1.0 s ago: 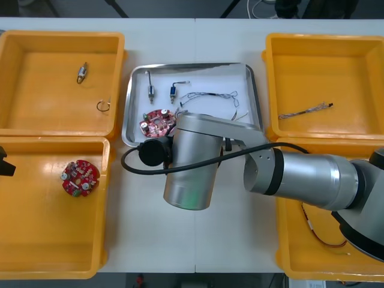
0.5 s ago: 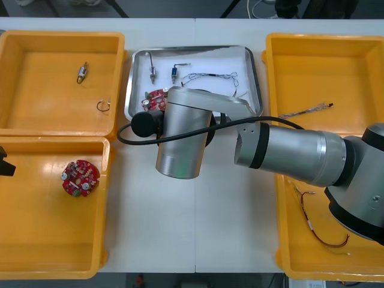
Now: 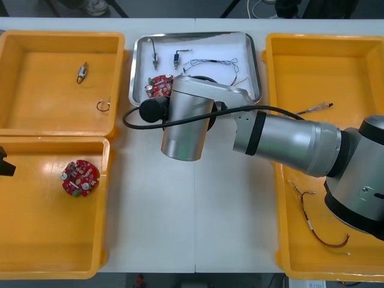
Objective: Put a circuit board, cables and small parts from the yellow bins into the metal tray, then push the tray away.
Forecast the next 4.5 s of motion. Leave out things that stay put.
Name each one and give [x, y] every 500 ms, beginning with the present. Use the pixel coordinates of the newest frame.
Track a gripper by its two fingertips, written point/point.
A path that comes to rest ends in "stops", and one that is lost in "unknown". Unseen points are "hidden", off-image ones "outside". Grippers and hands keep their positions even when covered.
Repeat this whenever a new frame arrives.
metal tray: [195, 69] [193, 62] stops
round red circuit board: [161, 88] [160, 80] stops
small silver solenoid: [155, 56] [154, 49] stops
small blue solenoid: [178, 58] [176, 51] [175, 47] stops
twisted blue and white cable: [212, 64] [209, 57] [208, 53] stops
red, black and yellow cable: [211, 86] [209, 79] stops
robot's right gripper: [198, 106]/[198, 102] [195, 98]/[195, 94] [195, 94]/[195, 90] [196, 100]/[197, 82] [193, 130]/[201, 111] [216, 123]/[232, 104] [274, 134]/[295, 127] [329, 151]/[351, 150] [356, 180]/[380, 182] [350, 182]/[373, 185]

